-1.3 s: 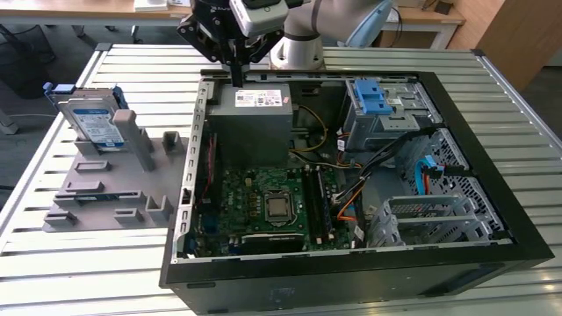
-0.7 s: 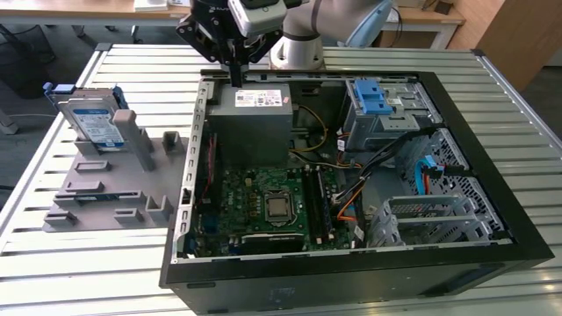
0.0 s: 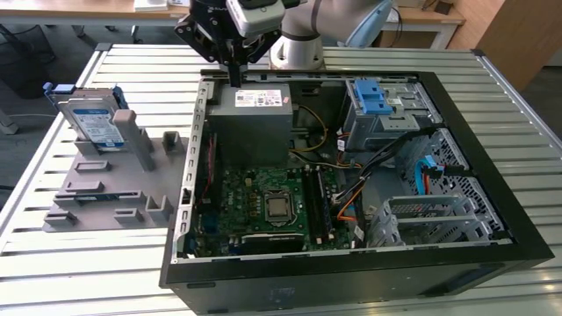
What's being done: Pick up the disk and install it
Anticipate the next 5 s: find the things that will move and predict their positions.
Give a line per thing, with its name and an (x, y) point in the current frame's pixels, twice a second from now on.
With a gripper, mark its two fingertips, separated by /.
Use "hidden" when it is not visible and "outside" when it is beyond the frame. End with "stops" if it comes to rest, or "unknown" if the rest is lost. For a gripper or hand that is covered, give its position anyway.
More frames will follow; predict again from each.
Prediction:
robot gripper: (233, 87)/(239, 87) (232, 87)/(238, 87) (230, 87)/(236, 87) (227, 88)/(233, 88) (224, 89)/(230, 89) (222, 89)/(228, 89) (220, 88)/(227, 88) (219, 88)/(225, 88) (217, 88)/(224, 88) stops

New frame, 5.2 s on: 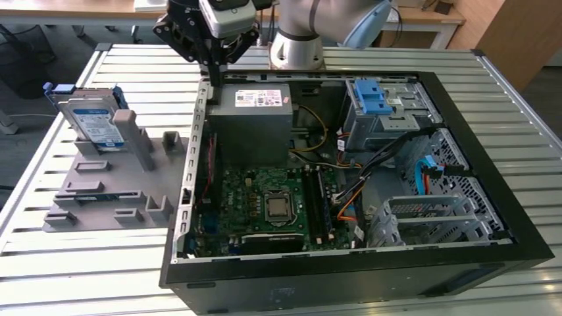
robot gripper: (213, 87)/(220, 87) (211, 86)/(217, 86) (209, 86)/(216, 86) (208, 86)/(214, 86) (206, 86)/(212, 86) (204, 85)/(211, 85) (203, 85)/(209, 85) (200, 85)/(207, 85) (198, 84)/(205, 84) stops

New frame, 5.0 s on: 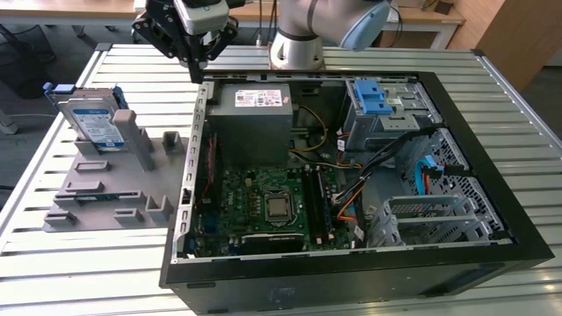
robot gripper: (194, 83)/(200, 83) (193, 83)/(199, 83) (191, 83)/(197, 83) (190, 83)/(196, 83) (189, 83)/(195, 83) (187, 83)/(193, 83) (186, 83)/(192, 83) (184, 83)/(191, 83) (182, 82)/(188, 83) (179, 82)/(185, 83) (176, 82)/(182, 83)

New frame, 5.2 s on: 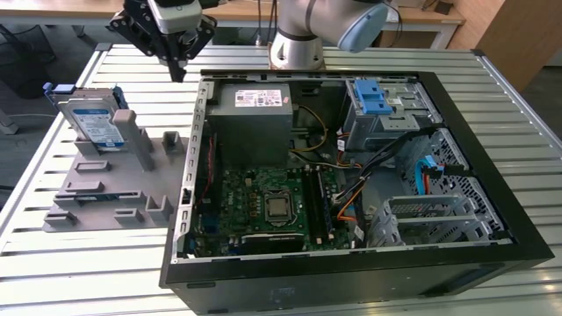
robot gripper: (175, 82)/(181, 83) (172, 82)/(178, 82) (170, 82)/(176, 82) (168, 82)/(174, 82) (165, 82)/(171, 82) (162, 82)/(169, 82) (161, 81)/(167, 82) (159, 81)/(165, 82) (157, 81)/(163, 82) stops

